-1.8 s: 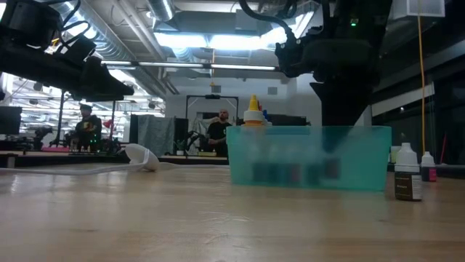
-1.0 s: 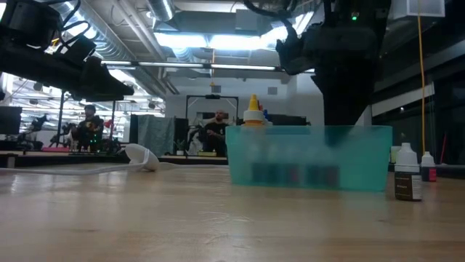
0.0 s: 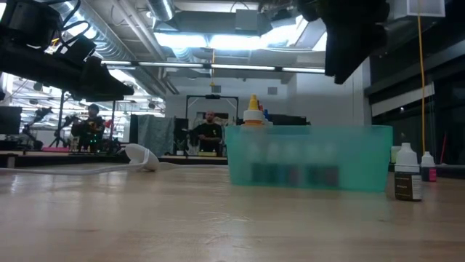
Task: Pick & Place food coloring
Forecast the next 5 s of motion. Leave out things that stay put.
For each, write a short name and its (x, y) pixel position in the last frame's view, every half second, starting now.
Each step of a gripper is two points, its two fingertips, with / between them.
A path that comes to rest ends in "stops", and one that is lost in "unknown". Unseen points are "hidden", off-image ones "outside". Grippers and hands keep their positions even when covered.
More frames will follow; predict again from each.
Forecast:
pink-label food coloring bottle: (428, 167) (428, 167) (428, 167) (428, 167) (423, 162) (399, 133) (375, 105) (342, 72) (326, 63) (349, 103) (356, 142)
robot's right gripper: (331, 78)/(339, 85) (357, 71)/(380, 74) (391, 118)/(420, 118) (405, 150)/(435, 148) (410, 167)/(441, 167) (413, 167)/(424, 167) (393, 130)/(400, 129) (341, 63)/(344, 64) (330, 54)/(331, 57) (353, 100)/(354, 102) (357, 142)/(357, 142)

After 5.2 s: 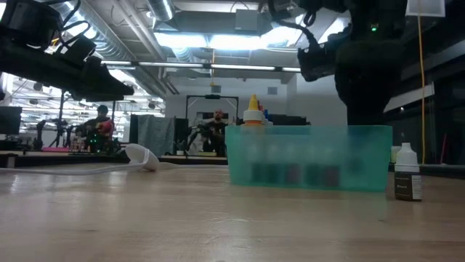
pink-label food coloring bottle: (355, 157) (360, 168) (364, 168) stops
brown-label food coloring bottle: (408, 173) (408, 173) (408, 173) (408, 173) (408, 173) (408, 173) (408, 173) (408, 173) (408, 173) (405, 156) (382, 105)
robot's right gripper: (352, 151)/(353, 151) (357, 161)/(357, 161) (358, 146)/(358, 148) (347, 92)/(350, 97) (339, 18)/(366, 42) (402, 13)/(446, 41) (375, 109)/(423, 117) (371, 163)/(418, 167) (370, 166)/(409, 170) (387, 163)/(398, 165) (391, 33)/(396, 37)

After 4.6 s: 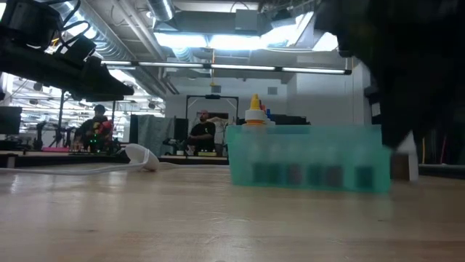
brown-label food coloring bottle: (404, 153) (377, 94) (349, 34) (357, 75) (354, 126) (356, 151) (360, 164) stops
robot's right gripper: (388, 150)/(397, 151) (390, 13)/(393, 18) (345, 11)/(346, 14) (354, 69)/(353, 71) (357, 123)/(355, 124) (348, 152)/(347, 152) (355, 163)/(353, 163) (355, 155)/(353, 156) (339, 98)/(340, 104) (376, 54)/(386, 68) (451, 94)/(460, 105)

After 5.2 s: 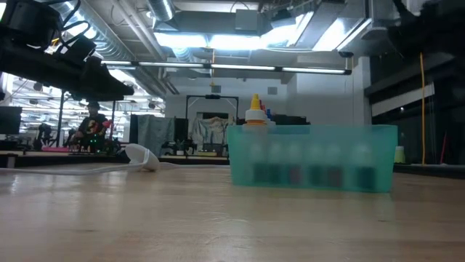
white-label food coloring bottle: hidden hidden hidden hidden hidden hidden hidden hidden (387, 58) (332, 133) (342, 151)
robot's right gripper: outside outside outside outside outside outside outside outside (403, 59)/(400, 63) (336, 104)/(335, 105) (351, 145)/(349, 144)

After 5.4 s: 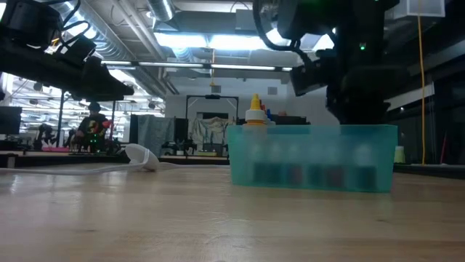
robot's right gripper: (353, 162)/(350, 160) (361, 167)/(358, 166) (358, 151)/(354, 150) (340, 94)/(340, 100) (424, 76)/(441, 81) outside outside outside outside (461, 75)/(461, 76) (346, 81)/(348, 82)

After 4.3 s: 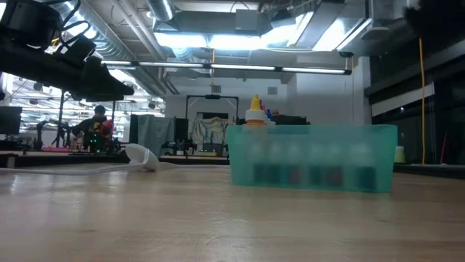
dark food coloring bottle: hidden hidden (328, 110) (334, 127) (341, 144) (348, 162) stops
robot's right gripper: outside (379, 66)/(380, 68) (330, 102)/(331, 103) (340, 142)/(341, 142) (352, 163)/(353, 162) (344, 157)/(346, 156) (349, 150)/(351, 149) (343, 151)/(345, 150) (346, 160)/(348, 158) (346, 156)/(350, 154) (331, 99)/(341, 102)

